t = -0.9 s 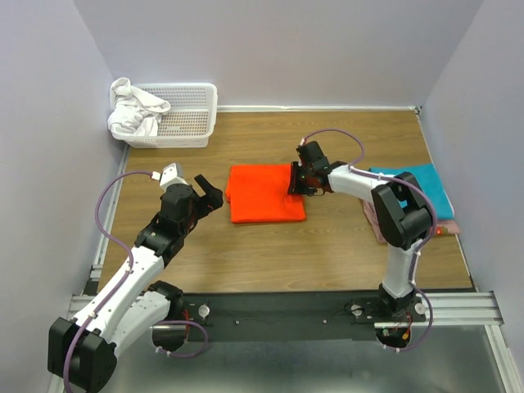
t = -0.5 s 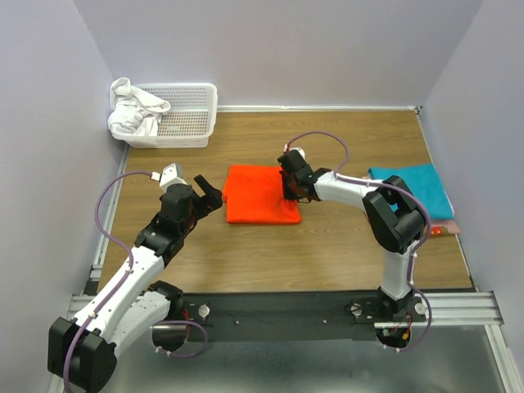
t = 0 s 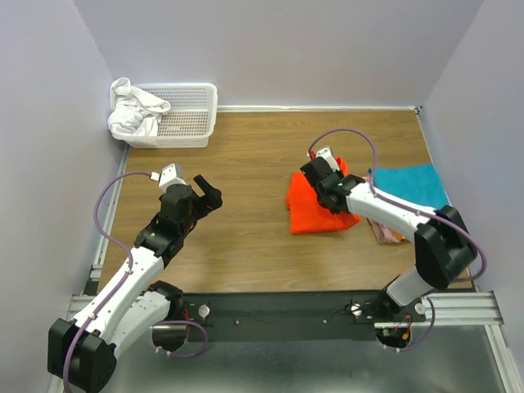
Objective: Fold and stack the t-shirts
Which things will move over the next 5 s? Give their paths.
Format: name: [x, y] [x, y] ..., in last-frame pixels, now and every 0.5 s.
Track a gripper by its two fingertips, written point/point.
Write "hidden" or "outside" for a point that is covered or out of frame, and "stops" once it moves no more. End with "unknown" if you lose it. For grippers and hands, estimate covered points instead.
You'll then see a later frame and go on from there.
folded orange t-shirt: [323, 199] [373, 190] [382, 174] [385, 163] [388, 169] [395, 175] [402, 184] [408, 186] [412, 186] stops
robot's right gripper: [345, 190]/[345, 190] [392, 175]/[392, 175] [404, 151]/[404, 151] [407, 139]/[407, 139] [409, 148]/[409, 148] [417, 150]/[417, 150] [429, 159]/[429, 159] [439, 166]/[439, 166] [429, 169]/[459, 162] [423, 135]/[454, 143] [386, 172]/[406, 188]

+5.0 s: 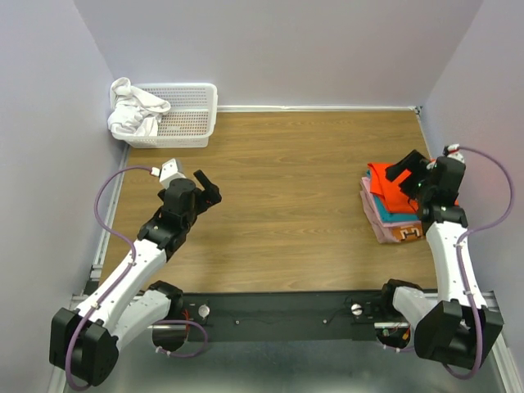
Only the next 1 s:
robot's right gripper: [388, 169]/[409, 185] [374, 191]/[391, 207] [374, 196]/[392, 212]

